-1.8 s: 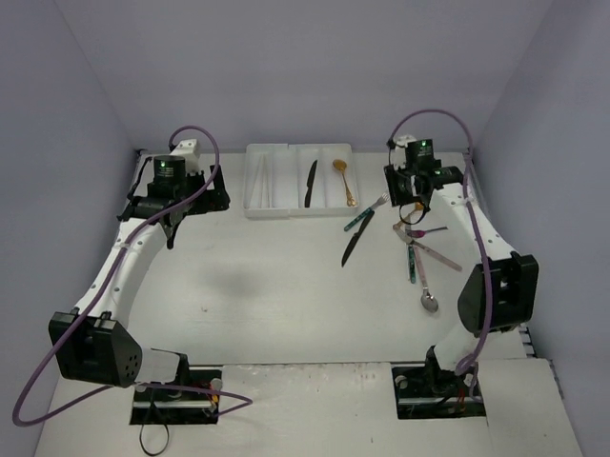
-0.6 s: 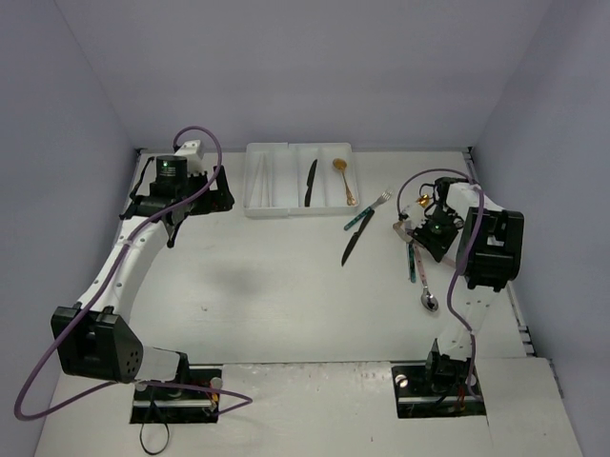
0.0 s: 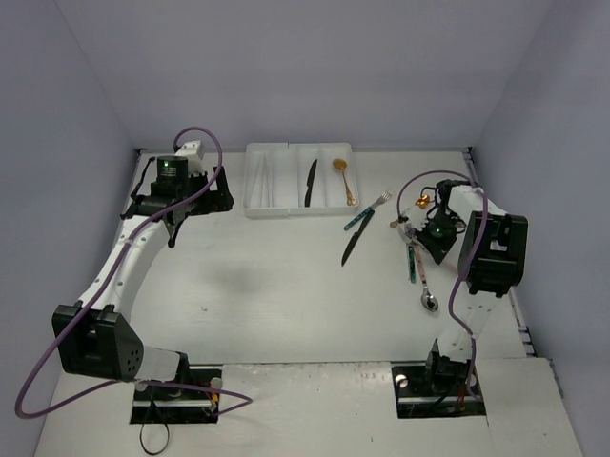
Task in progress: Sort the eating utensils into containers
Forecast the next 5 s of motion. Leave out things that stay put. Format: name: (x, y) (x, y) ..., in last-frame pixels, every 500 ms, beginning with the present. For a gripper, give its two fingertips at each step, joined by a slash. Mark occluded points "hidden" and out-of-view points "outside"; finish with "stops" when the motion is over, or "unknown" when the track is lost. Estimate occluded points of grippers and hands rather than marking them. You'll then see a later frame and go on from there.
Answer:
pink-handled fork: (429, 248) (381, 187) (336, 142) (304, 162) (285, 175) (283, 177) stops
robot's right gripper: (437, 263)/(439, 261) (418, 190)/(421, 187) (332, 154)/(335, 153) (292, 179)/(295, 179) (281, 181)/(284, 180) (281, 190)/(284, 189) (276, 186)/(290, 184) (356, 146)/(366, 144) (421, 259)/(429, 255) (430, 277)/(438, 273) (422, 282)/(433, 278)

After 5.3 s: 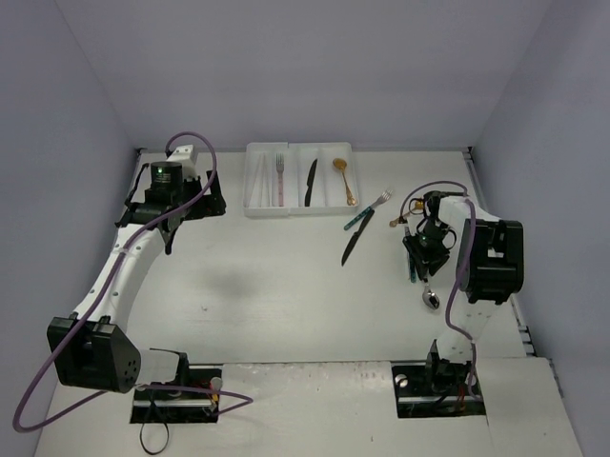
pink-handled spoon: (425, 279) (429, 275) (433, 258) (410, 237) (387, 237) (359, 241) (359, 239) (358, 241) (354, 241) (351, 238) (352, 233)
robot's left gripper: (192, 208)/(225, 204) (194, 210)/(226, 206) (194, 206)/(227, 202) (240, 196)/(261, 200) (307, 248)/(318, 259) (332, 252)/(342, 260) (342, 259)/(350, 266) (327, 240)/(335, 246) (343, 260)/(346, 267) (345, 264)/(348, 267) (348, 263)/(349, 263)
robot's right gripper: (421, 278)/(430, 275) (425, 276)/(428, 275) (428, 256)/(432, 255) (408, 208)/(410, 202) (380, 242)/(378, 238) (357, 241)/(356, 239) (355, 237)/(354, 235) (355, 239)/(355, 237) (351, 240)/(350, 238) (348, 238)/(347, 236) (352, 236)/(346, 225)

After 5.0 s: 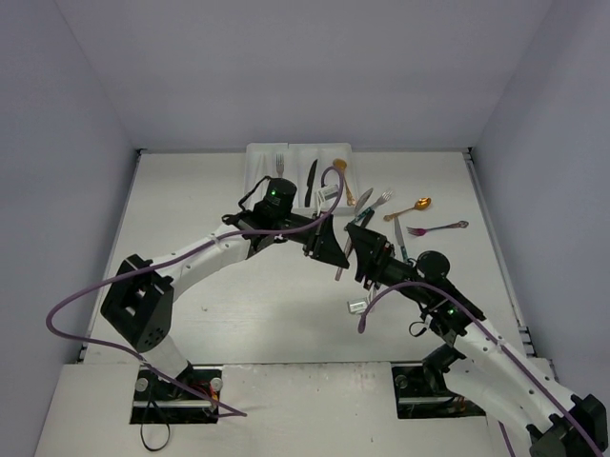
pink-handled spoon: (352, 233) (336, 176) (343, 156) (336, 170) (331, 174) stops
teal-handled knife: (403, 249) (403, 249) (403, 249) (403, 249) (403, 249) (403, 249) (403, 249) (402, 250) (401, 250) (385, 210) (344, 158)
robot's left gripper: (348, 262)/(349, 263) (334, 182)/(337, 182) (340, 183)/(344, 183) (332, 196)/(336, 196) (329, 191)/(343, 192) (328, 134)/(346, 137) (257, 178)/(281, 182) (232, 200)/(257, 202) (230, 199)/(254, 201) (230, 199)/(254, 201) (217, 202)/(250, 201)
robot's right gripper: (354, 236)/(348, 225) (390, 243)/(395, 218) (406, 234)/(438, 210) (410, 235)/(448, 215) (407, 238)/(445, 217) (414, 232)/(445, 220) (412, 266)/(425, 260) (402, 264)/(415, 260) (403, 261)/(406, 260) (389, 227)/(393, 226) (348, 174)/(351, 174)

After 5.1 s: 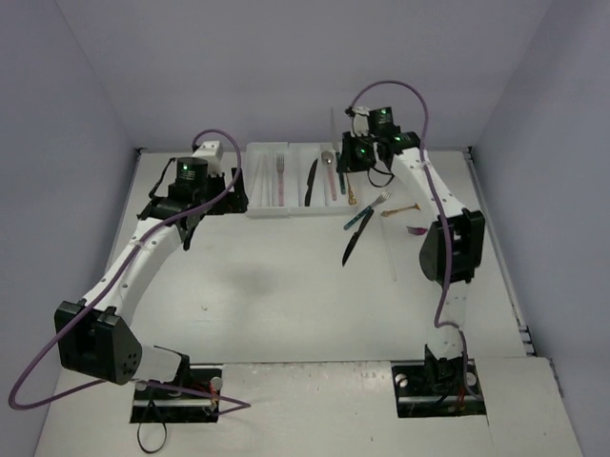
teal-handled knife: (337, 151) (313, 159) (304, 163) (310, 171) (318, 177) stops
iridescent purple fork: (437, 228) (437, 228) (437, 228) (437, 228) (437, 228) (437, 228) (437, 228) (437, 228) (436, 227) (434, 225) (418, 220)
robot's left gripper: (213, 202)/(246, 200) (190, 212)/(224, 207) (190, 214)/(224, 207) (191, 214)/(224, 207) (192, 214)/(225, 207) (198, 213)/(231, 210) (217, 210)/(246, 214) (223, 212)/(250, 217) stops
robot's right gripper: (336, 171)/(340, 171) (300, 182)/(304, 182) (303, 177)/(306, 176) (306, 186)/(311, 186) (304, 172)/(314, 172) (359, 189)/(372, 177) (475, 224)/(481, 213) (460, 228)/(461, 212) (432, 232)/(431, 220) (430, 231)/(429, 228) (412, 244)/(412, 242)

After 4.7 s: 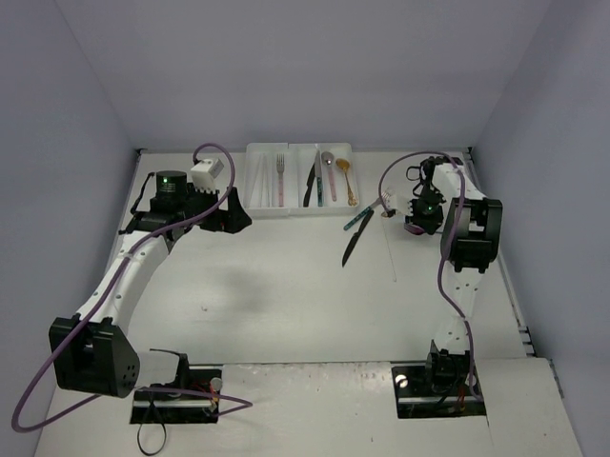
iridescent purple fork: (434, 228) (408, 215) (330, 168) (284, 155) (281, 165) (288, 173) stops
robot's left gripper: (224, 216)/(251, 220) (219, 215)/(247, 218) (200, 210)/(229, 206) (193, 212)/(222, 206) (192, 213)/(221, 207) (192, 214)/(221, 207) (192, 214)/(221, 208) (193, 217)/(222, 211) (193, 220)/(222, 214) stops
robot's right gripper: (429, 236)/(429, 234) (397, 215)/(397, 213) (314, 147)/(315, 145) (281, 153)/(283, 153) (279, 161)/(281, 161) (276, 171)/(286, 170) (324, 133)/(332, 133) (408, 168)/(419, 169) (402, 194)/(416, 202) (407, 201)/(420, 213) (416, 205)/(426, 212)

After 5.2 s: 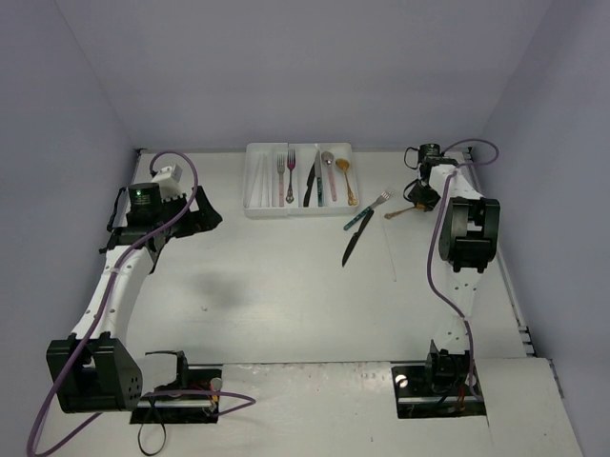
gold spoon: (409, 208) (447, 213) (436, 220) (411, 219) (387, 210) (358, 150) (349, 153) (343, 165) (337, 177) stops
robot's right gripper: (419, 207)/(427, 212) (450, 214)/(452, 215) (440, 217)/(443, 217) (391, 222)/(394, 222) (387, 210)/(389, 210) (366, 144)/(368, 143) (338, 156)/(341, 156) (334, 165)/(344, 165) (359, 184)/(370, 184) (361, 230)/(373, 232) (360, 225)/(372, 228)

